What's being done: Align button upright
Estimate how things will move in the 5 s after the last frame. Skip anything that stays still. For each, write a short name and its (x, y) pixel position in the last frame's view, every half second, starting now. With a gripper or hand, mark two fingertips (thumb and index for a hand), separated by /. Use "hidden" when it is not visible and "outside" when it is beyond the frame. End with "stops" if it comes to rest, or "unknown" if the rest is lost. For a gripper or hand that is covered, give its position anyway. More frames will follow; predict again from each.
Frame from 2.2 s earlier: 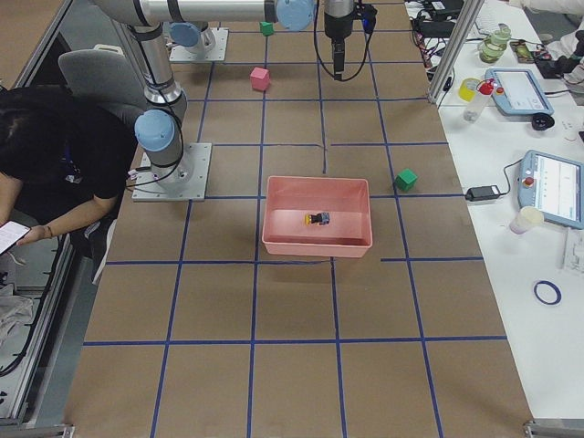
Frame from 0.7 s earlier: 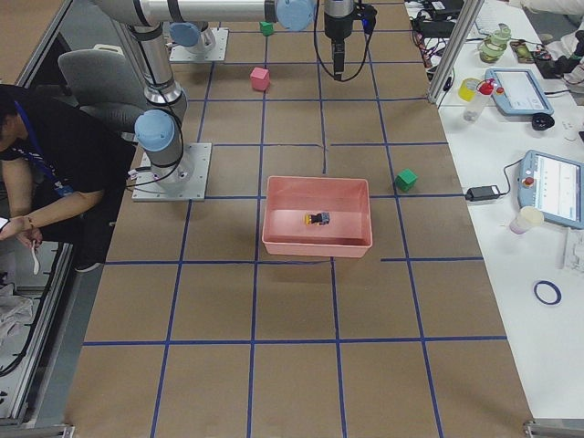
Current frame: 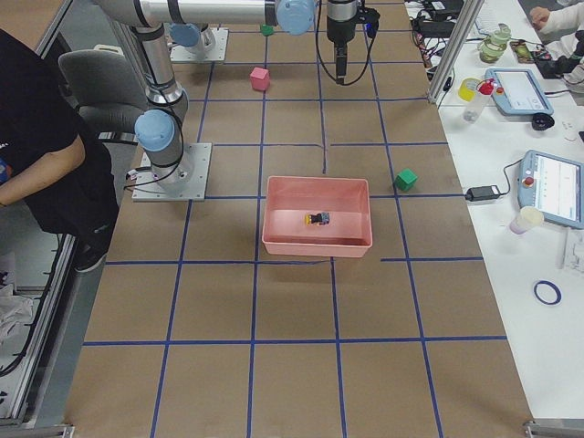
robot's right gripper: (340, 65)/(340, 84) (350, 111)/(349, 132) (351, 167)/(348, 189) (341, 189)/(338, 211) (337, 193)/(337, 216) (336, 198)/(336, 221) (336, 202)/(338, 226) (335, 204)/(339, 227) (332, 204)/(336, 227) (326, 206)/(330, 230) (325, 209)/(328, 230)

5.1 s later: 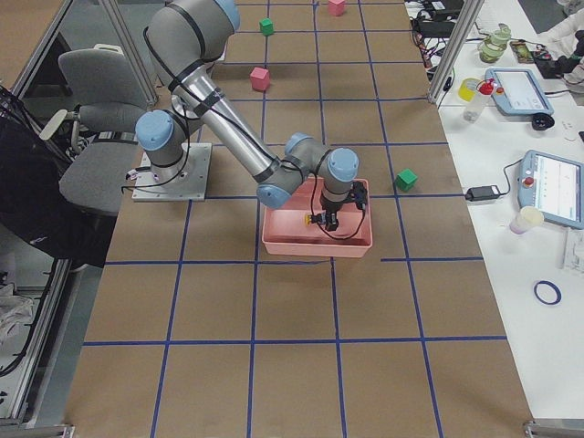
yellow-capped black push button: (318, 219) (320, 219) (323, 218) (338, 185) (344, 151) (334, 113) (326, 84) (321, 88) (318, 90) (315, 92) (313, 94)
robot's right gripper: (325, 210)/(328, 229) (326, 216)/(328, 226) (332, 215)/(334, 225) (349, 192)/(352, 202) (359, 135)/(362, 144) (345, 92)/(346, 100) (335, 81)/(335, 87) (329, 85)/(329, 91) (323, 89)/(324, 95) (320, 90)/(321, 97) (322, 76)/(325, 90)

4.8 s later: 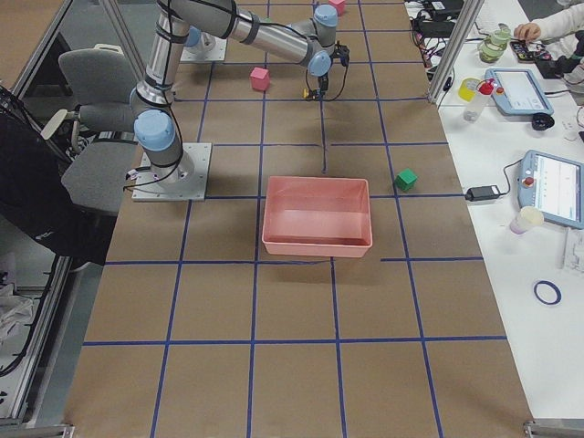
hand of person in white: (520, 37)/(515, 36) (519, 38)/(514, 36) (519, 38)/(513, 36) (519, 38)/(514, 36) (522, 39)/(518, 36) (526, 39)/(522, 35) (524, 33)/(519, 30) (524, 35)/(520, 32) (525, 38)/(520, 35) (524, 34)/(519, 30) (523, 26)/(519, 23)
robot's left gripper: outside outside outside outside outside outside outside outside outside/(320, 10) (311, 29)/(315, 40) (304, 52)/(308, 64)
robot's right gripper: (321, 83)/(323, 94) (326, 68)/(329, 84) (323, 59)/(327, 76) (325, 50)/(329, 68) (325, 53)/(329, 70) stops

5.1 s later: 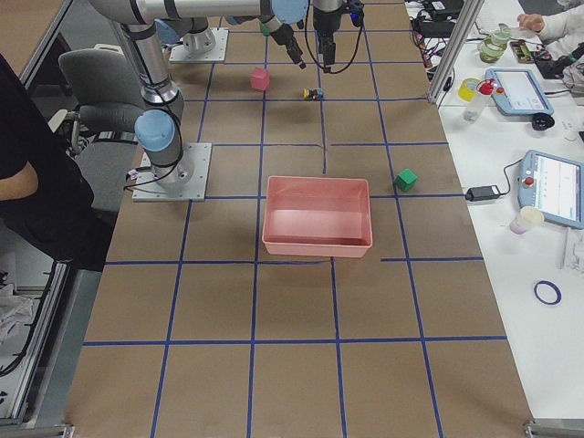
yellow-capped black push button: (313, 94) (313, 94) (313, 94) (313, 94) (313, 94) (318, 90) (326, 83) (328, 78) (325, 77) (321, 81) (316, 84)
hand (seated person) on the left: outside outside outside outside outside outside (42, 233)/(37, 237) (26, 225)/(22, 230) (17, 223)/(13, 228) (21, 229)/(16, 234) (25, 234)/(20, 240)
hand (seated person) on the right: outside outside outside outside outside outside (49, 180)/(39, 193) (52, 167)/(42, 179) (52, 164)/(41, 174) (46, 176)/(35, 186) (41, 187)/(29, 198)
hand of person in white: (523, 25)/(518, 21) (522, 26)/(518, 23) (522, 27)/(517, 25) (522, 27)/(517, 25) (522, 27)/(517, 25) (521, 32)/(517, 31) (520, 39)/(515, 43) (522, 39)/(517, 41) (522, 35)/(517, 34) (520, 32)/(515, 31) (519, 30)/(513, 27)
robot's left gripper: (303, 56)/(306, 68) (304, 71)/(308, 83) (304, 83)/(306, 95) (304, 88)/(306, 99) (306, 89)/(308, 99) (308, 90)/(309, 97) (318, 81)/(320, 87) (322, 74)/(324, 80) (315, 71)/(318, 76) (310, 77)/(315, 81) (309, 82)/(317, 85)

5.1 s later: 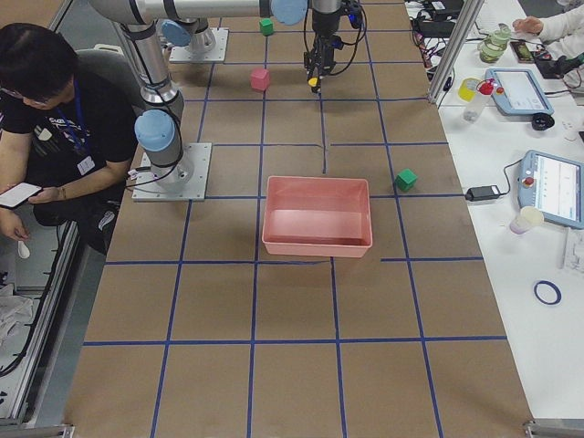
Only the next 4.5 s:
hand (seated person) on the left: (26, 235)/(21, 241) (25, 242)/(19, 248) (24, 249)/(18, 255) (23, 256)/(16, 262) (26, 258)/(20, 264) stops
hand (seated person) on the right: (39, 190)/(27, 201) (39, 201)/(28, 213) (39, 213)/(28, 225) (38, 224)/(28, 237) (41, 226)/(31, 239) (42, 227)/(32, 240) stops
hand of person in white: (518, 29)/(513, 26) (518, 30)/(513, 27) (518, 30)/(512, 28) (517, 31)/(512, 28) (521, 39)/(516, 39) (522, 41)/(516, 42) (522, 42)/(516, 42) (521, 42)/(516, 42) (520, 40)/(514, 40) (519, 39)/(513, 38)
robot's left gripper: (311, 82)/(319, 84) (316, 82)/(325, 84) (319, 84)/(328, 86) (315, 79)/(334, 84) (320, 53)/(338, 59) (314, 17)/(322, 26) outside/(312, 7) outside/(309, 4) outside/(308, 3) outside/(305, 10)

